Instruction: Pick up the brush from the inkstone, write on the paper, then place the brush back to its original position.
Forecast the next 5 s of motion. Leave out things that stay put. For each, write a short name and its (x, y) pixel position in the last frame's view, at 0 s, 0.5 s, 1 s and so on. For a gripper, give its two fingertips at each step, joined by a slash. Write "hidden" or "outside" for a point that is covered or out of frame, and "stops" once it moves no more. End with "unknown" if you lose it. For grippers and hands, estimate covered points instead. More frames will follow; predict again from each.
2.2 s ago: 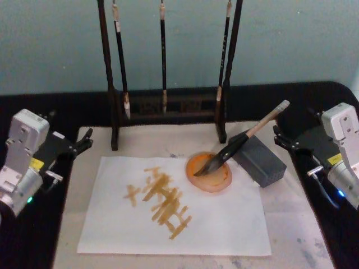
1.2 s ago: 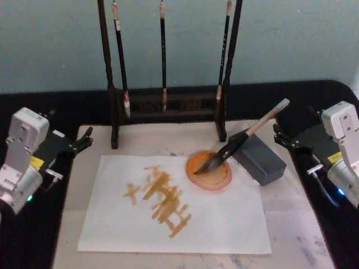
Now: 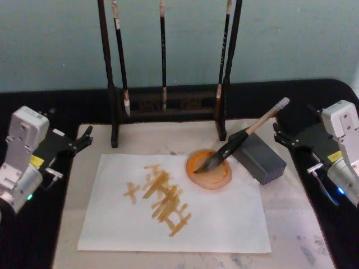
robot's right gripper: (275, 125)/(307, 106) (275, 125)/(307, 106) (275, 125)/(307, 106) (275, 123)/(306, 106) (285, 111)/(311, 111) (291, 103)/(301, 121) (279, 98)/(288, 116) (270, 93)/(281, 110) (271, 95)/(280, 109) (275, 100)/(278, 105) (276, 101)/(278, 105)

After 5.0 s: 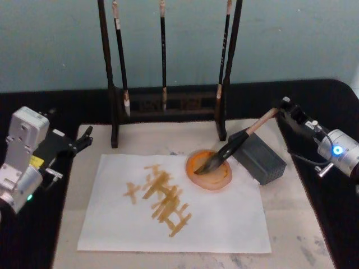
large calligraphy brush: (237, 142) (236, 142) (237, 128) (223, 130) (205, 140) (186, 160) (180, 168) (184, 167) (191, 157) (196, 148) (189, 155)
robot's right gripper: (276, 101)/(278, 105) (275, 101)/(277, 104) (277, 82)/(279, 85) (262, 70)/(264, 73) (231, 76)/(235, 77) (194, 102)/(198, 99) (188, 110)/(191, 106) (193, 111)/(197, 107) (200, 105)/(204, 102) (207, 99)/(211, 95) (202, 100)/(206, 97)

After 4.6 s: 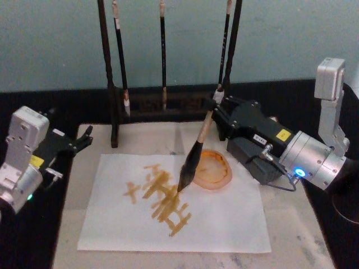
large calligraphy brush: (197, 146) (187, 157) (180, 168) (184, 169) (194, 157) (194, 153) (186, 165) (183, 170) (188, 162) (193, 150) (200, 143)
robot's right gripper: (207, 98)/(212, 94) (198, 104)/(202, 101) (188, 114)/(192, 110) (189, 117)/(193, 112) (202, 105)/(207, 101) (205, 100)/(210, 96) (196, 111)/(199, 107) (190, 119)/(194, 115) (195, 112)/(199, 108) (203, 101)/(207, 97) (206, 94)/(211, 90)

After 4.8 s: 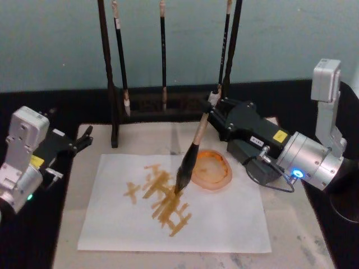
large calligraphy brush: (194, 148) (208, 135) (223, 122) (233, 118) (237, 127) (240, 135) (239, 137) (236, 137) (234, 138) stops
robot's right gripper: (203, 100)/(207, 96) (219, 78)/(224, 75) (238, 61)/(242, 60) (283, 60)/(285, 64) (285, 85)/(286, 89) (278, 93)/(280, 96) (277, 95)/(279, 99) (273, 96)/(275, 100) (270, 97)/(272, 101) (268, 94)/(273, 103) (266, 90)/(276, 107)

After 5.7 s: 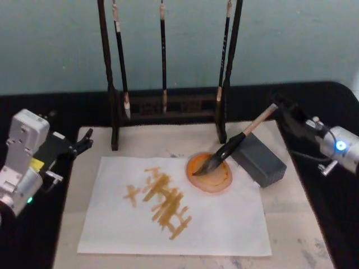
robot's right gripper: (271, 94)/(282, 114) (283, 97)/(308, 100) (256, 123)/(288, 107) (255, 129)/(286, 116) (264, 127)/(295, 118) stops

